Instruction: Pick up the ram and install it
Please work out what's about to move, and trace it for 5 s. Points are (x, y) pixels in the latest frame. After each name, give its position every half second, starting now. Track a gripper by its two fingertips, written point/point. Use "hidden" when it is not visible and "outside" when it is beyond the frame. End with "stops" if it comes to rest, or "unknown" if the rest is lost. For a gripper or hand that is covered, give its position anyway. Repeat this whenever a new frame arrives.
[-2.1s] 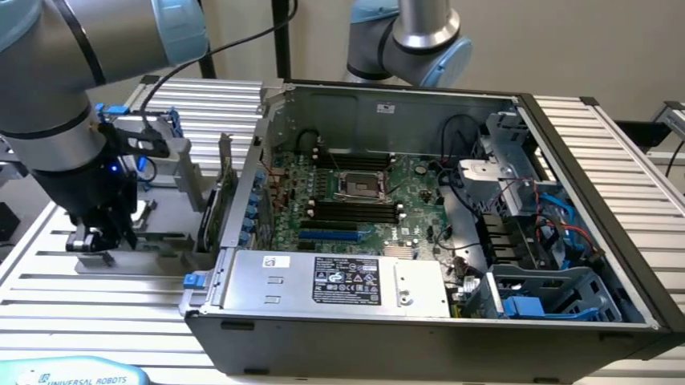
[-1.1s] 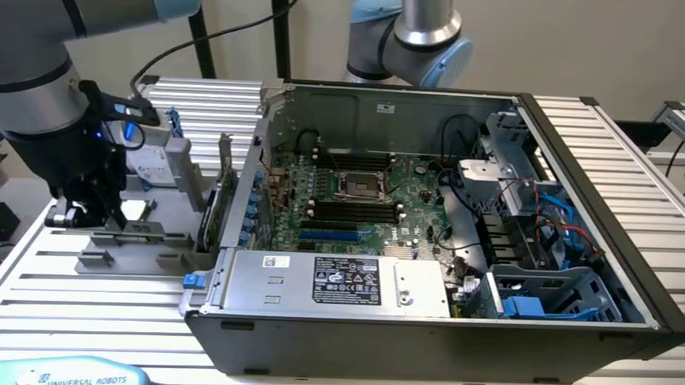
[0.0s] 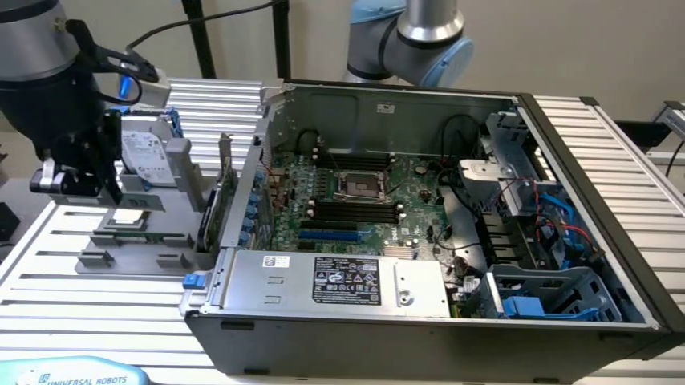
green RAM stick: (108, 199) (107, 185) (107, 171) (108, 157) (123, 149) (141, 144) (162, 142) (182, 141) (202, 140) (223, 138) (243, 137)
gripper: (113, 200)/(111, 202) (113, 186)/(112, 188) (115, 172)/(113, 174) (119, 156)/(118, 158) (132, 147)/(131, 149) (150, 143)/(148, 145) (171, 141)/(170, 143) (191, 140)/(190, 142) (211, 139)/(211, 141) (231, 138)/(231, 140) (251, 136)/(251, 138)

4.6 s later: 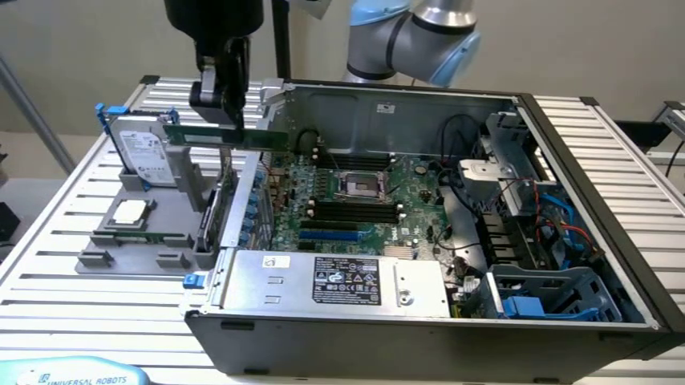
green RAM stick: (227, 138) (247, 137) (267, 135) (287, 134) (307, 132) (323, 131) (335, 129) (341, 129) (348, 131) (356, 135) (363, 139)
gripper: (235, 137)/(235, 139) (255, 136)/(255, 138) (275, 134)/(275, 136) (295, 133)/(295, 134) (315, 131)/(315, 133) (331, 131)/(331, 132) (341, 129)/(341, 131) (346, 128)/(347, 129) (354, 128)/(354, 129) (366, 132)/(366, 134) (370, 137)/(370, 139)

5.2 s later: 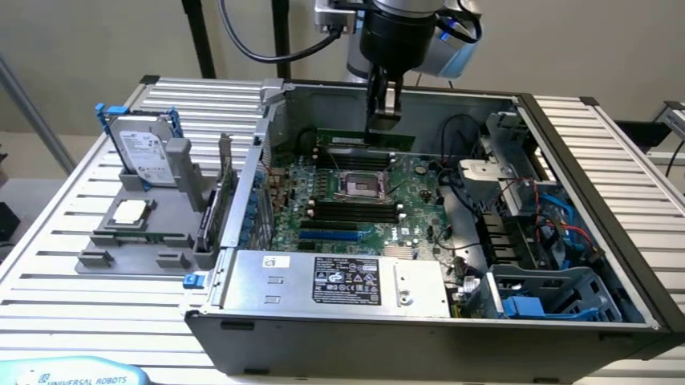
green RAM stick: (366, 140) (366, 141) (366, 141) (366, 142) (365, 145) (364, 152) (363, 158) (362, 163) (361, 167) (361, 172) (361, 178)
gripper: (370, 139)/(370, 141) (370, 141)/(370, 142) (370, 141)/(370, 142) (370, 141)/(370, 142) (370, 144)/(370, 146) (369, 152)/(369, 153) (368, 159)/(368, 160) (367, 164)/(367, 165) (366, 168)/(366, 170) (365, 173)/(366, 174) (365, 178)/(365, 179)

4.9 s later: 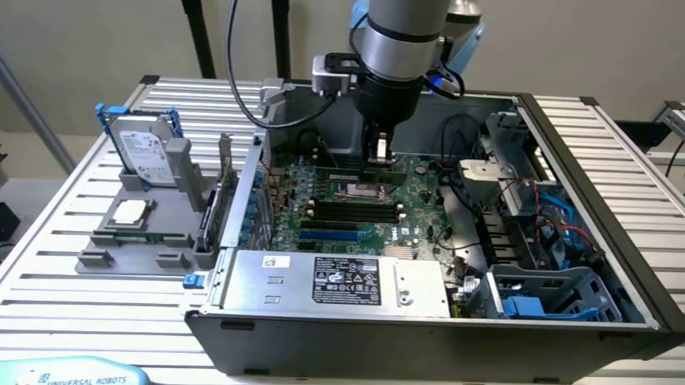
green RAM stick: (361, 176) (360, 183) (359, 189) (359, 196) (358, 201) (358, 205) stops
gripper: (365, 177)/(365, 178) (364, 182)/(364, 184) (364, 189)/(364, 190) (363, 194)/(364, 196) (363, 200)/(363, 201) (362, 204)/(362, 205) stops

